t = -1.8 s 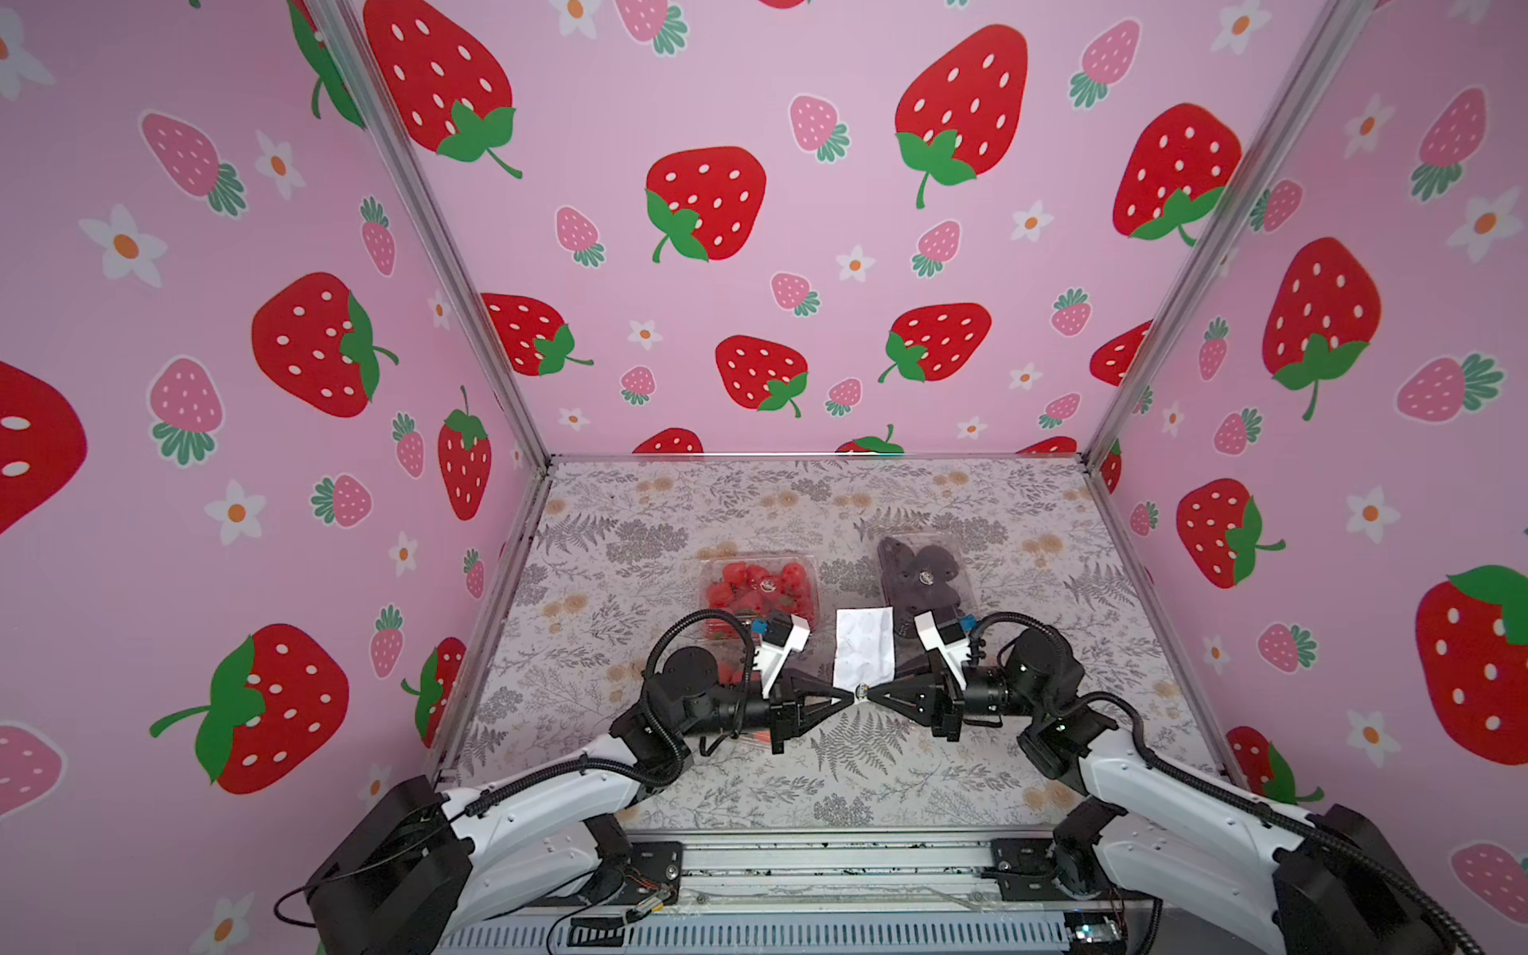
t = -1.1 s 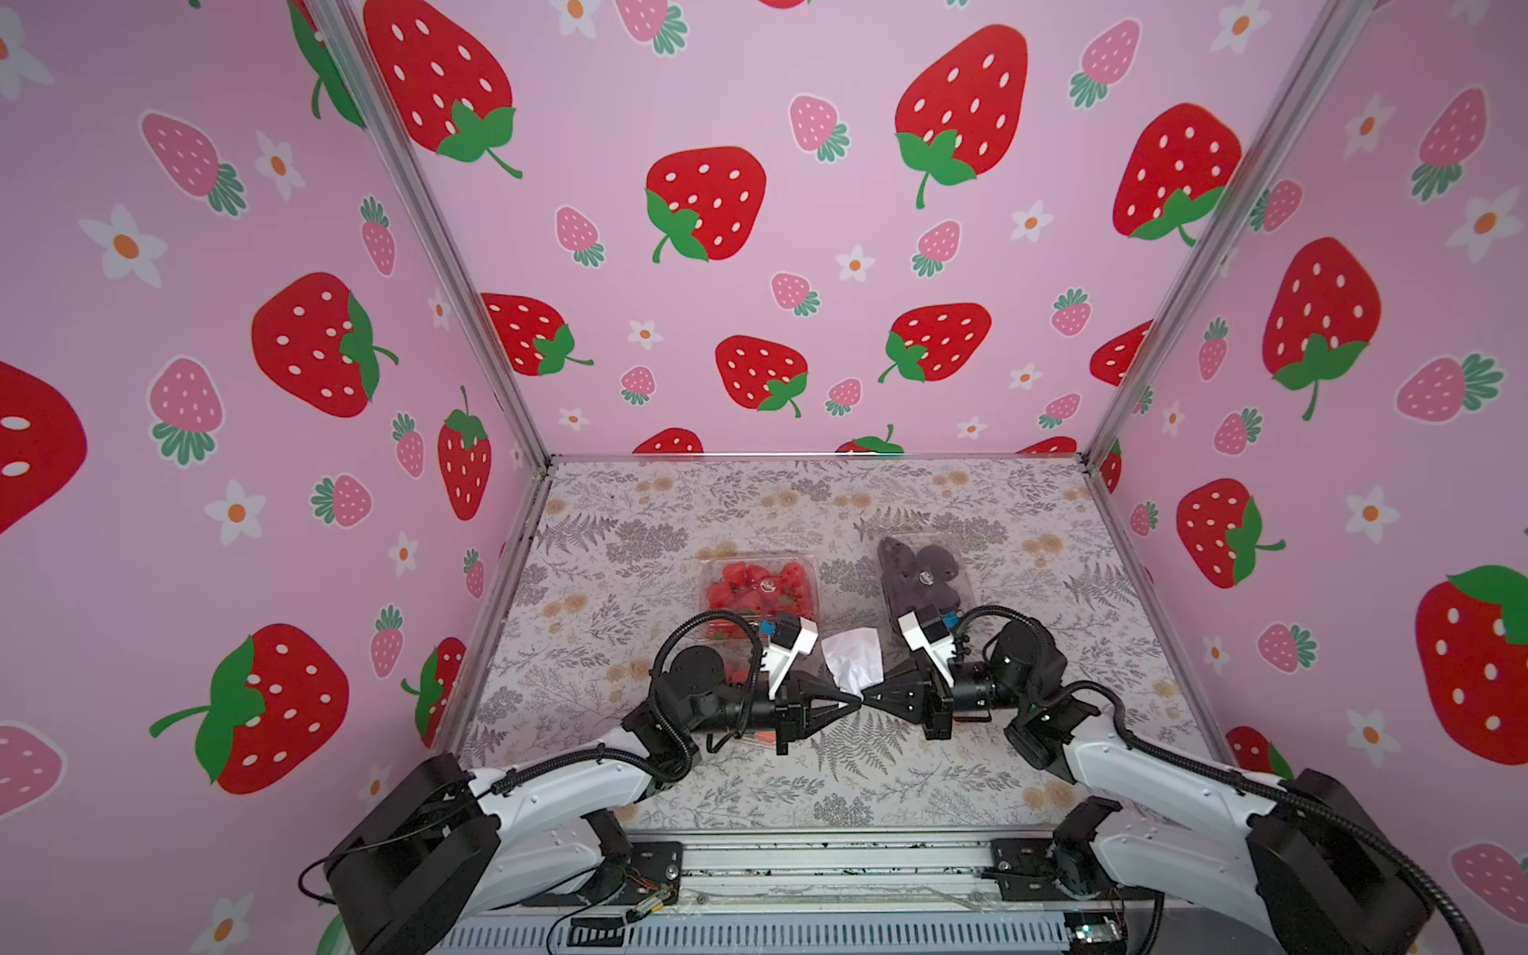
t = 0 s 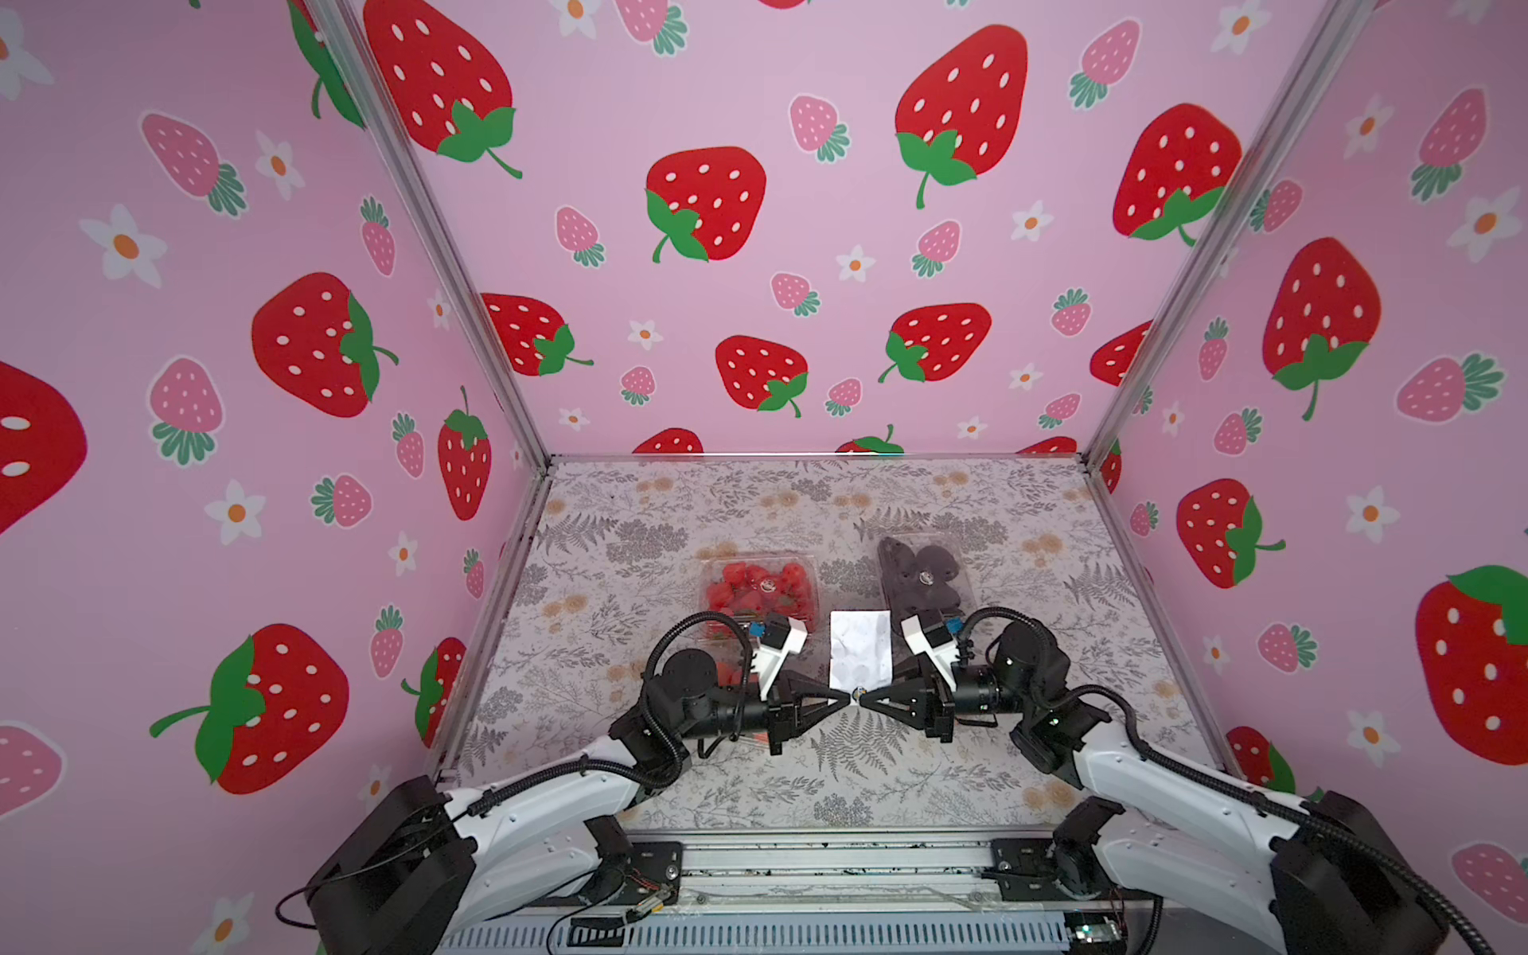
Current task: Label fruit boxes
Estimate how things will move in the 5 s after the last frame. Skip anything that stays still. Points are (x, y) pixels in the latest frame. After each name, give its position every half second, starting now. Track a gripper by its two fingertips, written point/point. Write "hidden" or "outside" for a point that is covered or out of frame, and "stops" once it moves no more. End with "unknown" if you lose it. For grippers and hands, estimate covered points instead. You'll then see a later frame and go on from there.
robot's left gripper: (848, 698)/(848, 700) (848, 699)/(848, 700) (850, 702)/(850, 704) (846, 696)/(847, 697) (838, 686)/(841, 692) (835, 681)/(842, 693) (832, 676)/(846, 701) (827, 680)/(845, 710) (816, 675)/(834, 709) (828, 689)/(836, 705) (833, 688)/(840, 706)

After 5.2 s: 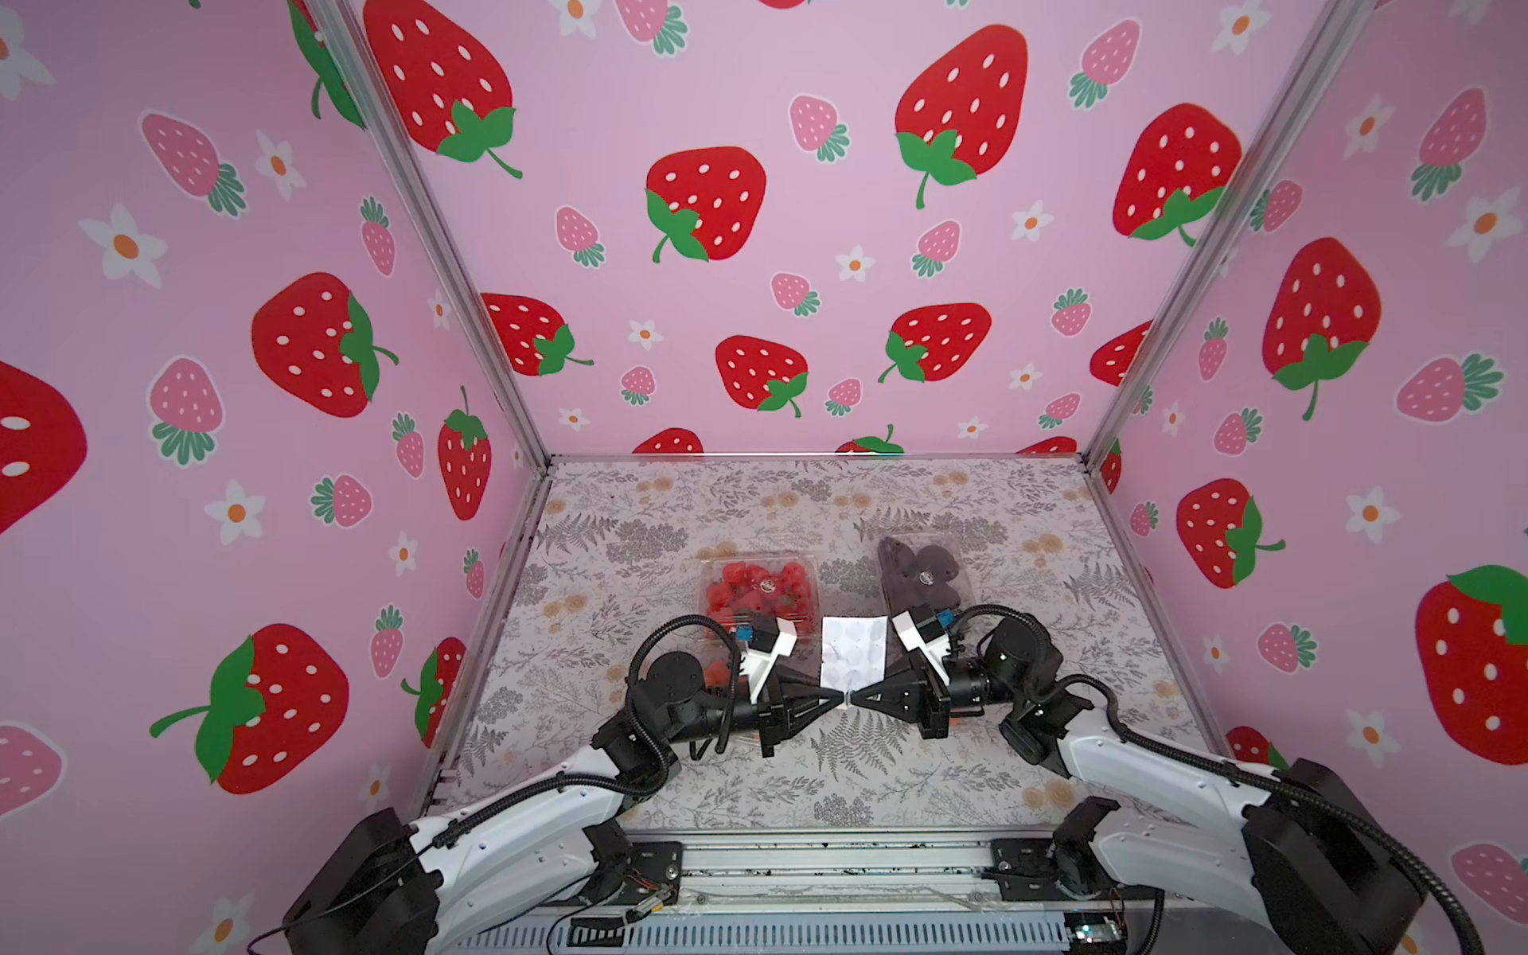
robot's right gripper: (852, 698)/(851, 696) (854, 682)/(859, 659) (847, 687)/(866, 660) (841, 684)/(854, 665) (842, 681)/(851, 667) (856, 666)/(857, 664) (862, 670)/(863, 668) (857, 679)/(861, 673) (869, 671)/(870, 669) (858, 690)/(868, 673) (863, 672)/(865, 670)

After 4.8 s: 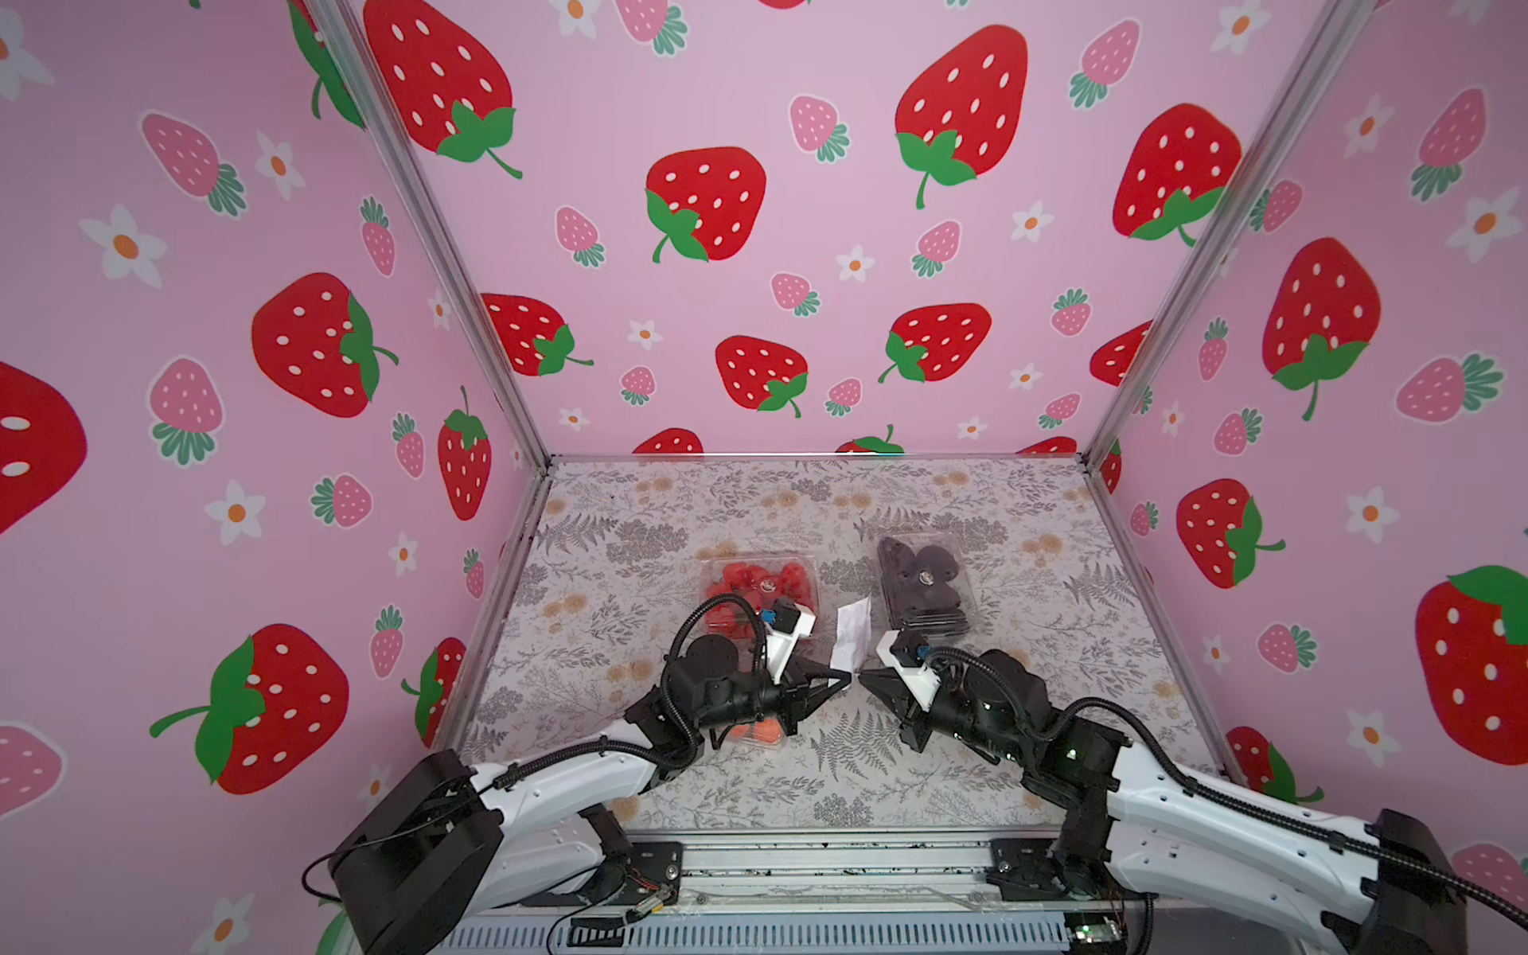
white sticker sheet: (852, 637) (850, 635) (853, 660) (853, 679) (850, 690) stops
small round fruit sticker: (857, 676) (879, 666) (891, 663) (899, 661) (898, 662) (862, 660) (791, 660) (754, 674) (743, 688) stops
robot's left gripper: (849, 677)/(850, 678) (848, 675)/(849, 676) (872, 697)/(873, 698) (862, 713)/(866, 714) (838, 700)/(872, 708) (799, 685)/(837, 697) (691, 666)/(725, 657) (694, 671)/(728, 663) (692, 674)/(728, 665) (685, 680)/(715, 672) (704, 673)/(714, 671)
robot's right gripper: (860, 678)/(862, 675) (880, 667)/(881, 666) (895, 659)/(896, 658) (903, 661)/(905, 659) (905, 662)/(906, 660) (878, 662)/(879, 661) (783, 660)/(784, 659) (754, 675)/(755, 674) (735, 694)/(736, 692) (730, 707)/(740, 688) (734, 688)/(735, 687)

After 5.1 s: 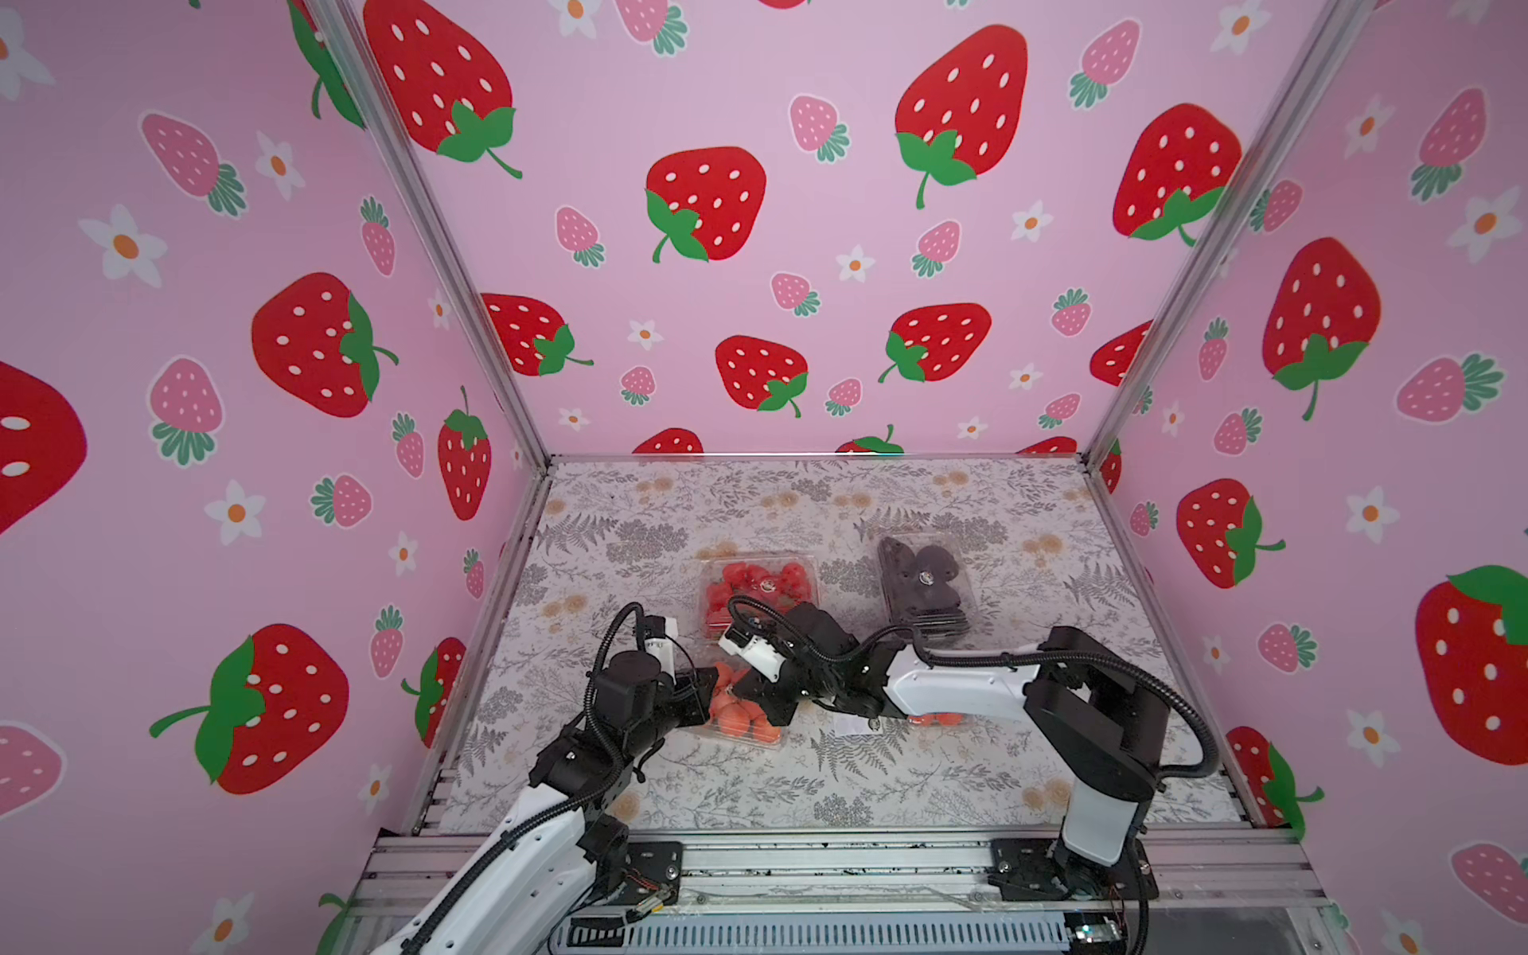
robot's left gripper: (707, 674)/(716, 672) (734, 681)/(736, 681) (727, 688)/(729, 688) (722, 693)/(724, 693) (725, 700)/(727, 700) (712, 685)/(752, 687) (776, 687)/(826, 705) (753, 669)/(808, 681) (753, 674)/(806, 686) (758, 676)/(809, 687) (784, 683)/(825, 695)
robot's right gripper: (735, 690)/(735, 689) (744, 696)/(745, 695) (769, 680)/(769, 679) (775, 677)/(776, 676) (777, 674)/(778, 673) (800, 703)/(833, 659) (827, 706)/(876, 674) (819, 714)/(870, 686) (826, 715)/(870, 694) (829, 707)/(848, 697) (835, 700)/(852, 690)

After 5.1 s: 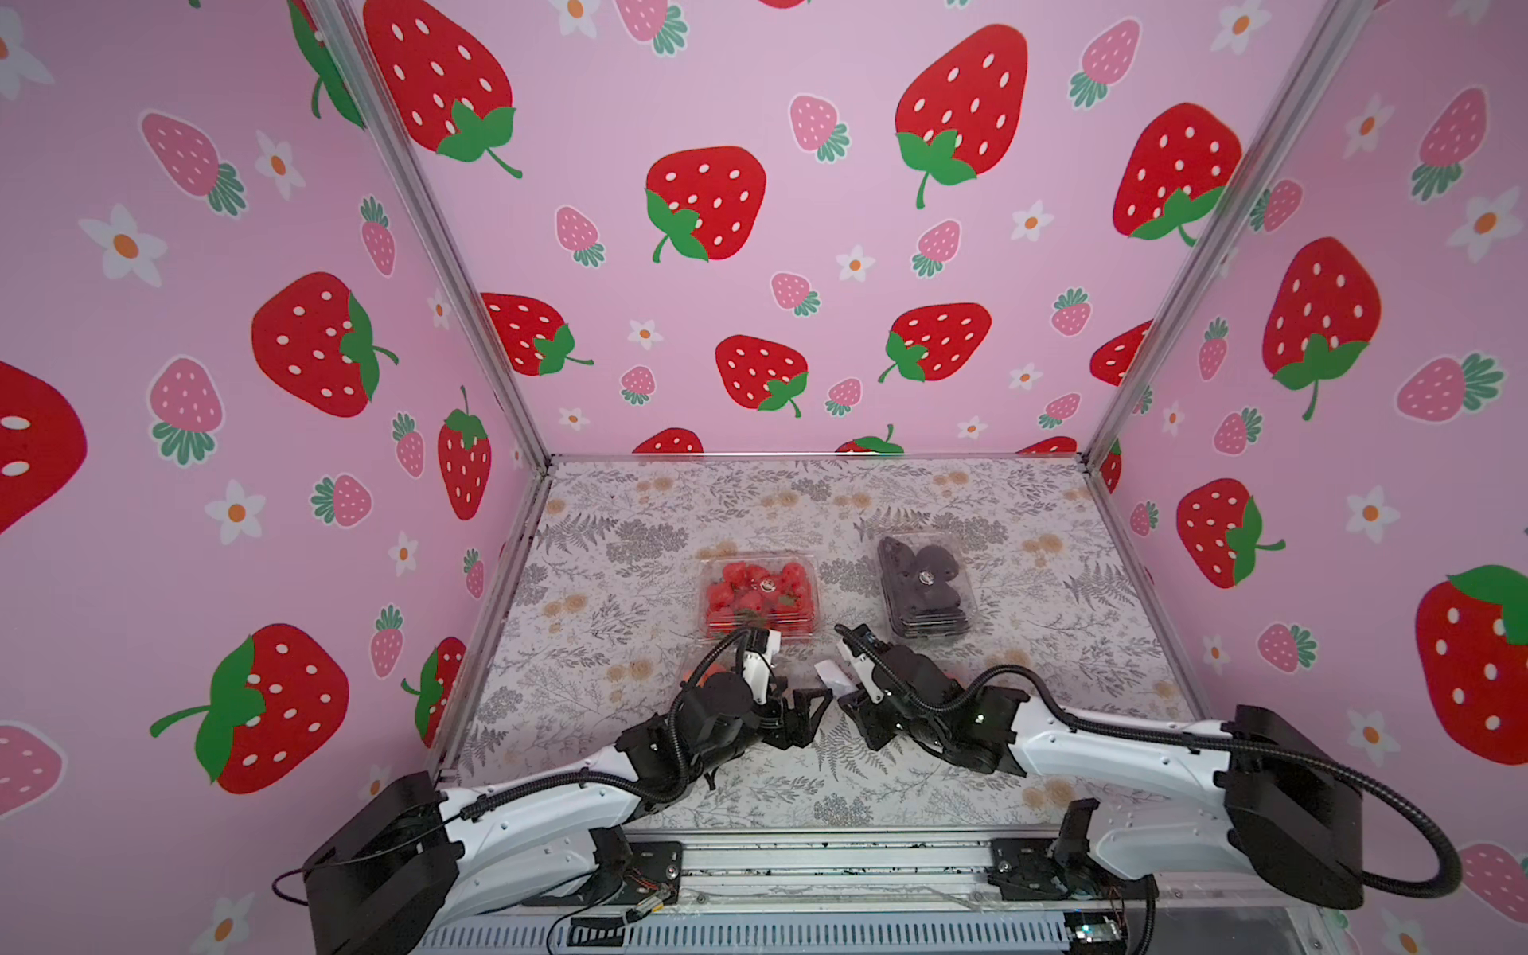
robot's left gripper: (788, 682)/(830, 694) (813, 673)/(845, 682) (835, 676)/(837, 676) (839, 665)/(840, 666) (850, 684)/(850, 685) (847, 679)/(852, 686) (853, 694)/(865, 716) (863, 716)/(868, 726) (863, 719)/(864, 721) stops
robot's right gripper: (840, 702)/(856, 690) (837, 710)/(851, 696) (831, 717)/(847, 699) (854, 692)/(878, 661) (854, 708)/(860, 686) (863, 697)/(863, 695) (871, 691)/(871, 690) (875, 685)/(875, 683) (872, 687)/(874, 677) (876, 707)/(877, 696) (876, 705)/(876, 700)

